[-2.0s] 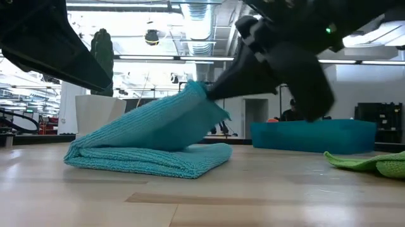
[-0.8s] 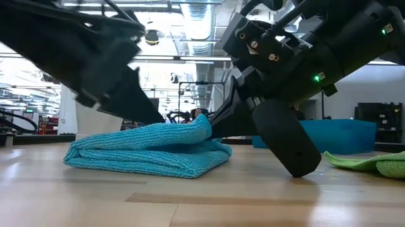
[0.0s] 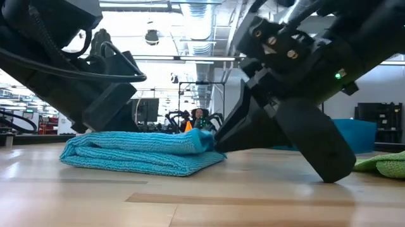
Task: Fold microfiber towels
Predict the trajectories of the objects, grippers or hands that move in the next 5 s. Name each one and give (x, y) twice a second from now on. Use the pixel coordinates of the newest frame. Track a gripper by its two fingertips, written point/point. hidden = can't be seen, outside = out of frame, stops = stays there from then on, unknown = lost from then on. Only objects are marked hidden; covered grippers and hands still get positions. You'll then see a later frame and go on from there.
turquoise microfiber towel: (147, 152) (147, 151) (147, 151) (145, 156) (145, 156) (147, 156) (148, 156) (150, 156) (178, 144) (206, 131) (233, 120)
robot's left gripper: (142, 151)/(148, 153) (143, 152)/(148, 154) (144, 152)/(149, 154) (155, 98)/(161, 94) (131, 140)/(136, 135) (132, 158)/(136, 156) (129, 161)/(134, 159) (130, 161)/(134, 159) (129, 161)/(133, 160) (138, 75)/(140, 62) outside
robot's right gripper: (220, 153)/(218, 142) (221, 128)/(221, 121) (177, 83)/(178, 82) (175, 163)/(175, 162) (173, 161)/(174, 160) (170, 113)/(171, 112) (176, 68)/(178, 68) (182, 106)/(190, 106) (184, 172)/(191, 167) (196, 152)/(196, 152) (236, 87)/(236, 87)

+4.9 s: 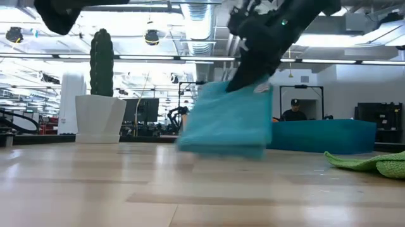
turquoise microfiber towel: (228, 120) (255, 120) (281, 120) (299, 119) (301, 119) (302, 122) (304, 126) (306, 127) stops
robot's left gripper: outside (111, 2)/outside (111, 6)/outside (111, 8)/outside (110, 9)/outside (108, 9)/outside (110, 13)/outside (109, 16)/outside (109, 16)/outside (109, 16)/outside (148, 32)/(154, 14)
robot's right gripper: (228, 93)/(228, 93) (266, 74)/(267, 75) (300, 105)/(301, 105) (314, 112)/(315, 112) (307, 112)/(315, 114) (304, 92)/(317, 96) (286, 105)/(295, 106) (300, 133)/(305, 132) (289, 104)/(293, 105) (285, 134)/(290, 134) (289, 81)/(292, 84)

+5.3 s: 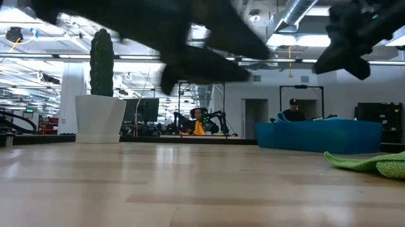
green microfiber towel: (383, 165) (383, 165) (385, 163) (378, 148) (355, 115) (333, 95) (313, 92) (296, 88) (258, 109) (213, 90) (196, 65)
robot's left gripper: (250, 75)/(269, 58) (328, 159)/(356, 156) (338, 178)/(342, 178) (321, 92)/(321, 92) outside outside outside outside (122, 33)/(122, 33) outside outside
robot's right gripper: (313, 68)/(316, 73) (327, 52)/(327, 59) (329, 49)/(329, 56) (339, 59)/(338, 65) (321, 78)/(312, 84) (256, 102)/(248, 105) (208, 128)/(199, 132) (214, 164)/(207, 162) (218, 82)/(218, 82) (237, 8)/(238, 8) outside

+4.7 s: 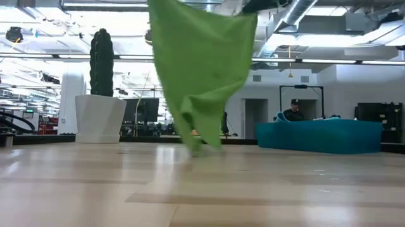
green microfiber towel: (201, 63) (192, 66) (189, 81) (202, 82) (204, 92) (205, 104) (204, 117) (207, 128) (210, 133) (209, 137) (206, 145)
robot's left gripper: outside outside (144, 5)/(144, 5) (168, 11)/(168, 11) (134, 55)/(134, 55) (90, 39)/(90, 39) (122, 71)/(122, 71) (133, 81)/(133, 81) (136, 101)/(136, 101) stops
robot's right gripper: (244, 10)/(244, 10) outside (240, 24)/(240, 24) (244, 22)/(244, 22) (271, 47)/(271, 48) (300, 53)/(300, 54) (272, 72)/(272, 72) (272, 98)/(273, 98) (268, 108)/(268, 108) (266, 112)/(267, 112) (265, 117)/(270, 117)

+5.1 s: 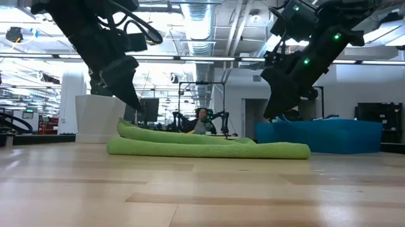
green microfiber towel: (206, 147) (206, 147) (206, 147) (206, 147) (207, 148) (209, 147) (212, 147) (211, 148) (215, 149) (225, 152) (237, 154)
robot's left gripper: (134, 105)/(137, 107) (160, 83)/(164, 77) (144, 106)/(145, 105) (133, 151)/(134, 153) (130, 155)/(131, 158) (129, 156)/(130, 158) (130, 156)/(131, 158) (129, 158)/(130, 159) (131, 157)/(132, 158) (162, 94)/(164, 93) (175, 135)/(178, 136)
robot's right gripper: (265, 117)/(270, 117) (249, 111)/(252, 112) (241, 114)/(241, 114) (236, 135)/(237, 133) (240, 140)/(240, 139) (255, 137)/(256, 137) (261, 113)/(263, 112) (271, 116)/(270, 118) (281, 154)/(280, 154) (308, 162)/(307, 163) (331, 167)/(329, 167)

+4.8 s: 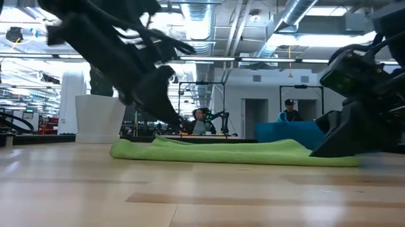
green microfiber towel: (230, 153) (247, 156) (263, 158) (264, 158) (263, 159) (257, 158) stops
robot's left gripper: (176, 123)/(178, 124) (176, 153)/(178, 155) (179, 149)/(181, 150) (193, 115)/(196, 115) (183, 156)/(186, 158) (173, 101)/(176, 100) (156, 151)/(156, 151) (136, 168)/(137, 169) (136, 168)/(136, 168) (132, 166)/(132, 166) (162, 94)/(163, 94)
robot's right gripper: (317, 164)/(315, 164) (355, 171)/(353, 171) (375, 162)/(371, 162) (302, 121)/(303, 122) (302, 153)/(302, 153) (311, 97)/(311, 98) (326, 131)/(326, 132) (343, 156)/(343, 156) (313, 120)/(312, 120) (344, 172)/(343, 171) (322, 84)/(321, 85)

